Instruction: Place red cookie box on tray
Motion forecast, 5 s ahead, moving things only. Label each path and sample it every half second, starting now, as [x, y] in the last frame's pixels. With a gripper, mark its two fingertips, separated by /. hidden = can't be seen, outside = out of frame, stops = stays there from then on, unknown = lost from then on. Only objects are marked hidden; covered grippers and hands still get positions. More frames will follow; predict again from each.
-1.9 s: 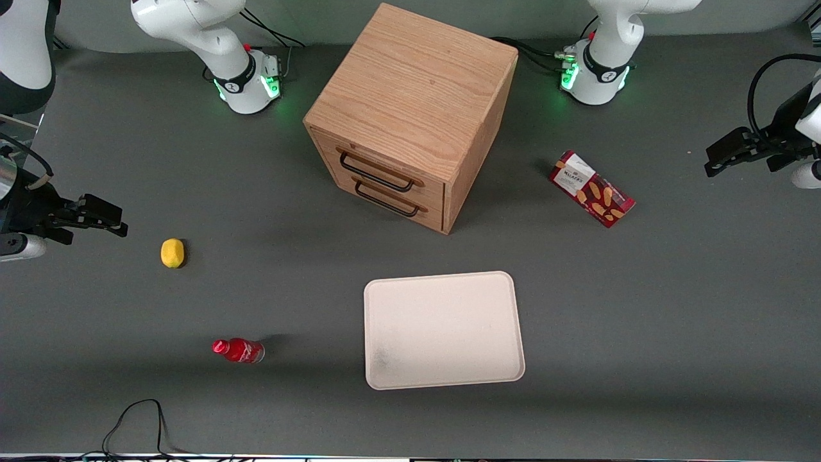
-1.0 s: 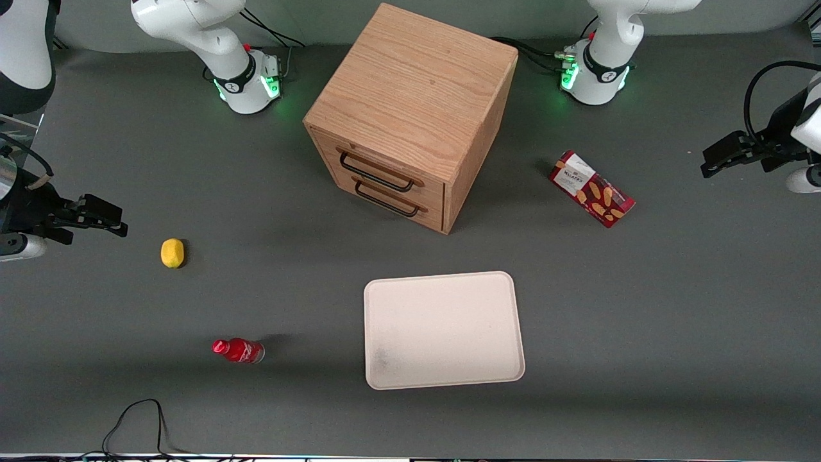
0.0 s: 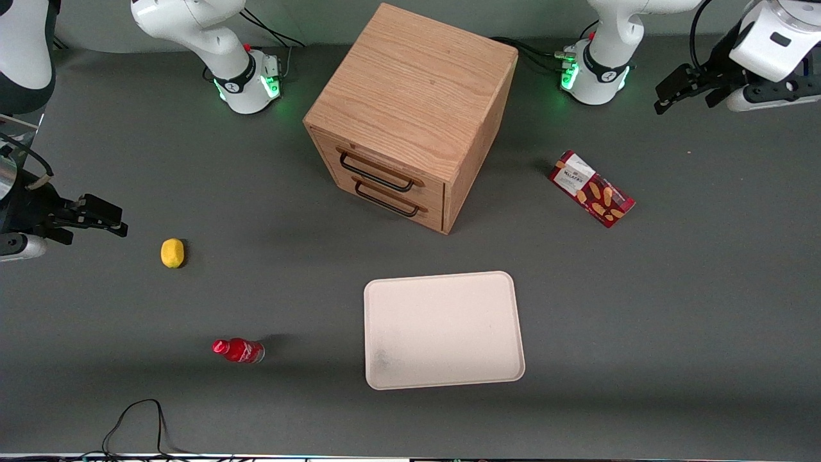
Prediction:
red cookie box: [591, 189] [591, 189] [591, 189] [591, 189] [591, 189] [591, 189] [590, 190] [588, 192] [587, 194] [594, 186] [628, 158]
gripper: [658, 110]/[706, 103] [654, 117]/[689, 90] [645, 130]/[669, 95] [618, 168]/[637, 137] [605, 190]/[621, 160] [595, 198]/[610, 170] [589, 203]/[603, 176] [587, 204]/[598, 182] [590, 195]/[591, 193] [598, 188]/[599, 187] [636, 159]/[636, 157]

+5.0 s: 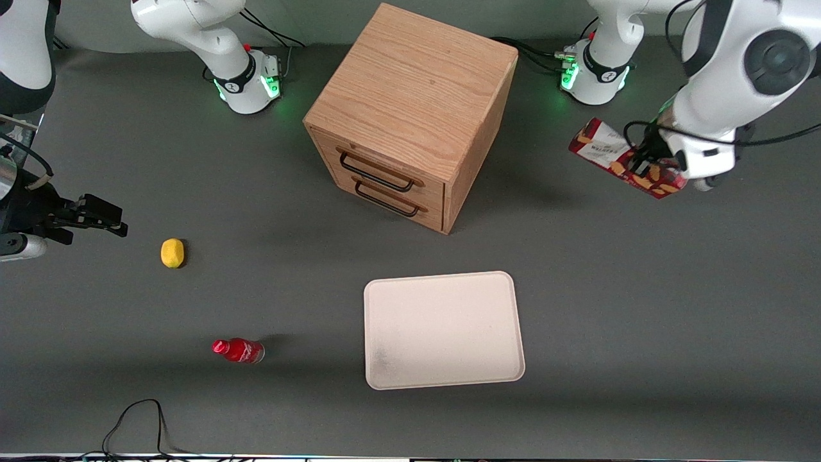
red cookie box: [627, 158] [651, 156] [644, 174] [596, 217] [549, 260] [522, 288] [509, 306] [504, 315] [501, 320] stops
gripper: [633, 160]/[634, 159] [666, 138]/[667, 137] [650, 183]/[651, 182] [589, 245]/[591, 244] [539, 276]/[541, 276] [527, 284]/[528, 284] [506, 310]/[508, 310] [504, 318]/[505, 319] [500, 323]/[501, 323] [493, 325]/[513, 326] [496, 315]/[537, 315]

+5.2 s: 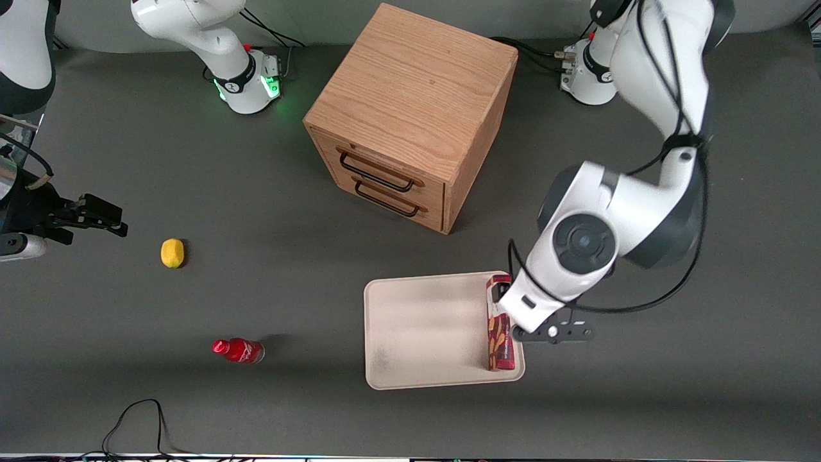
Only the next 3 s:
gripper: [507, 300]/[552, 299] [539, 240]/[594, 237] [598, 228]/[655, 221] [676, 234]/[732, 228] [713, 223]/[769, 219] [723, 201]/[781, 196] [722, 197]/[779, 192]

